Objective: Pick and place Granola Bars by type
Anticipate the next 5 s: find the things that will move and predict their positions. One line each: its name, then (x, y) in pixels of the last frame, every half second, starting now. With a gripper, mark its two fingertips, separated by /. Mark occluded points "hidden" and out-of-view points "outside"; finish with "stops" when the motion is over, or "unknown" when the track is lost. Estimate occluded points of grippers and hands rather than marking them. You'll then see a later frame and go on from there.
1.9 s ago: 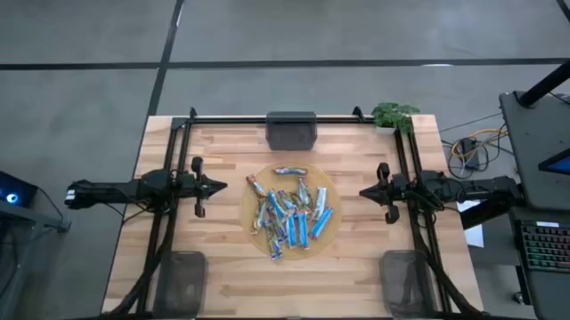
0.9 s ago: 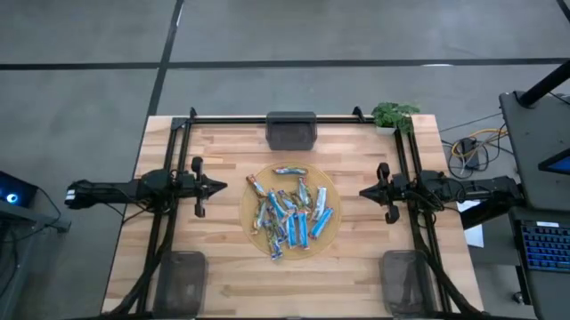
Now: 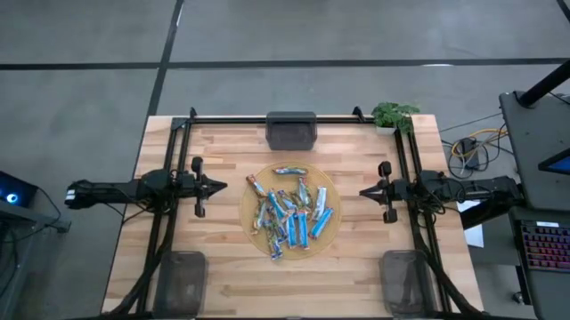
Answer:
robot's left gripper: (229, 188)/(229, 188) (229, 188)/(229, 188) (228, 186)/(228, 186) (225, 180)/(225, 180) (195, 150)/(195, 150) (167, 121)/(167, 121) (176, 109)/(176, 109) (203, 115)/(203, 115) (217, 124)/(217, 124) (237, 134)/(237, 134) (243, 141)/(243, 141)
robot's right gripper: (359, 193)/(359, 193) (359, 193)/(359, 193) (359, 193)/(359, 193) (362, 182)/(362, 182) (394, 152)/(394, 152) (424, 117)/(424, 117) (418, 102)/(418, 102) (396, 110)/(396, 110) (372, 127)/(372, 127) (348, 137)/(348, 137) (335, 153)/(335, 153)

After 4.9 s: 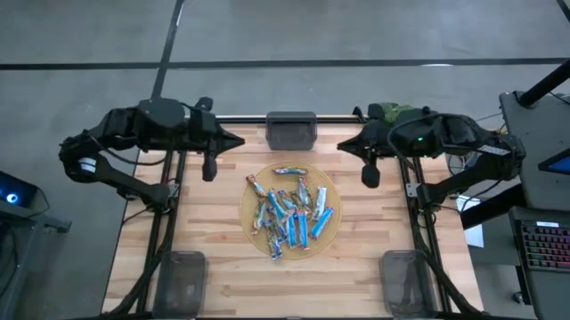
robot's left gripper: (243, 141)/(243, 141) (239, 149)/(239, 149) (239, 150)/(239, 150) (251, 163)/(251, 163) (258, 175)/(258, 175) stops
robot's right gripper: (337, 148)/(337, 148) (334, 161)/(334, 161) (331, 164)/(331, 164) (330, 169)/(330, 169) (329, 177)/(329, 177) (328, 186)/(328, 186) (328, 194)/(328, 187) (328, 198)/(328, 186) (330, 199)/(328, 187) (328, 213)/(325, 197) (332, 228)/(323, 214)

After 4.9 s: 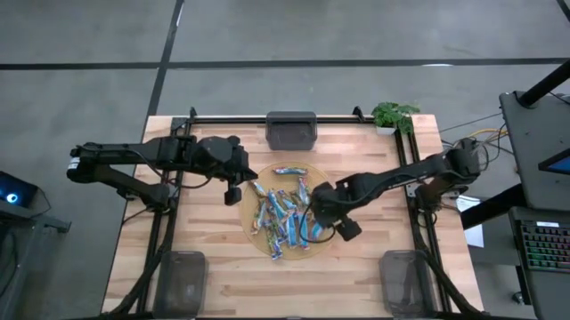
blue granola bar: (322, 222) (322, 222) (322, 222) (322, 222) (322, 222) (322, 222) (322, 222) (322, 222) (321, 223) (320, 223) (309, 223)
robot's right gripper: (332, 227)/(322, 213) (330, 228)/(321, 215) (332, 228)/(324, 217) (331, 225)/(324, 213) (327, 223)/(320, 212) (327, 223)/(321, 213) (328, 223)/(323, 214) (328, 221)/(324, 215) (326, 219)/(324, 216) (326, 218)/(325, 217) (323, 215)/(322, 214)

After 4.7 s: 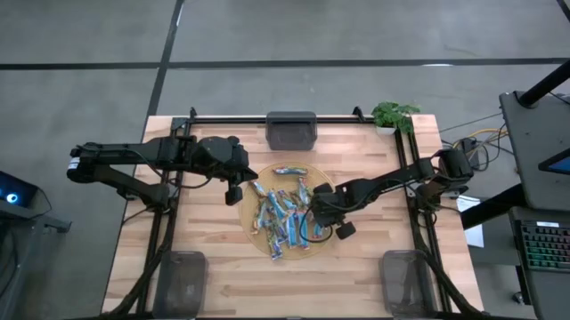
blue granola bar: (320, 223) (302, 223) (285, 222) (267, 221) (244, 224) (203, 250) (200, 259) (198, 264) (195, 260) (201, 240) (212, 204)
robot's left gripper: (257, 176)/(257, 176) (257, 176)/(257, 176) (238, 159)/(238, 159) (218, 156)/(218, 156) (208, 151)/(208, 151) (207, 150)/(207, 150) (207, 150)/(207, 150) (207, 150)/(207, 150) (207, 150)/(207, 150) (206, 153)/(206, 153) (212, 151)/(212, 155)
robot's right gripper: (324, 218)/(324, 216) (316, 214)/(315, 213) (296, 213)/(295, 211) (272, 218)/(272, 216) (246, 224)/(245, 222) (206, 251)/(205, 249) (197, 263)/(197, 261) (197, 271)/(196, 270) (196, 262)/(195, 260) (200, 244)/(200, 242) (216, 200)/(216, 198)

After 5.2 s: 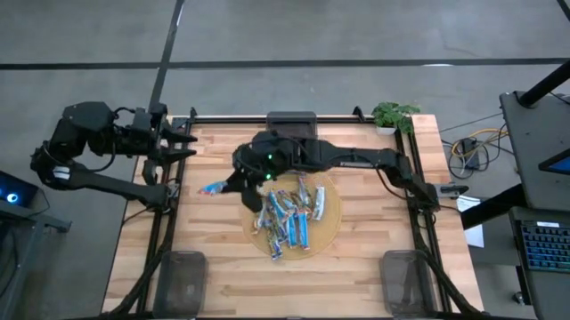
blue granola bar: (216, 188) (219, 177) (222, 166) (222, 160) (224, 160) (227, 159) (227, 155) (230, 152) (232, 153) (224, 155) (206, 169)
robot's left gripper: (214, 145)/(214, 156) (221, 147)/(220, 163) (203, 140)/(202, 157) (210, 146)/(208, 162) (219, 150)/(217, 166) (216, 146)/(213, 163) (225, 145)/(222, 162) (233, 146)/(230, 161) (233, 151)/(232, 157) (224, 149)/(223, 153) (205, 170)/(204, 173)
robot's right gripper: (223, 188)/(223, 186) (226, 165)/(227, 163) (232, 161)/(232, 159) (228, 162)/(228, 160) (228, 163)/(227, 161) (227, 157)/(227, 156) (226, 153)/(226, 152) (226, 153)/(226, 151) (226, 153)/(226, 152) (228, 156)/(226, 149) (252, 176)/(250, 168)

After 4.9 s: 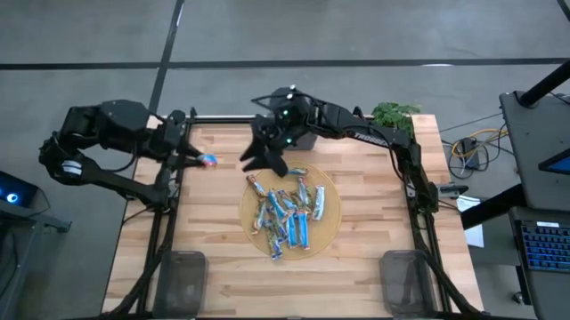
blue granola bar: (208, 160) (198, 205) (190, 248) (189, 277) (186, 284) stops
robot's left gripper: (208, 162)/(207, 165) (194, 203)/(193, 205) (187, 253)/(187, 256) (183, 277)/(182, 279) (181, 278)/(181, 281) (174, 272)/(174, 278) (174, 275)/(174, 280) (215, 239)/(215, 239) (210, 183)/(210, 183) (212, 176)/(212, 176) (231, 170)/(231, 170)
robot's right gripper: (244, 171)/(242, 163) (261, 180)/(259, 173) (261, 179)/(259, 172) (261, 179)/(259, 172) (261, 178)/(259, 173) (261, 178)/(259, 173) (261, 179)/(259, 173) (266, 173)/(264, 166) (284, 152)/(281, 144) (288, 147)/(286, 139) (296, 146)/(295, 139)

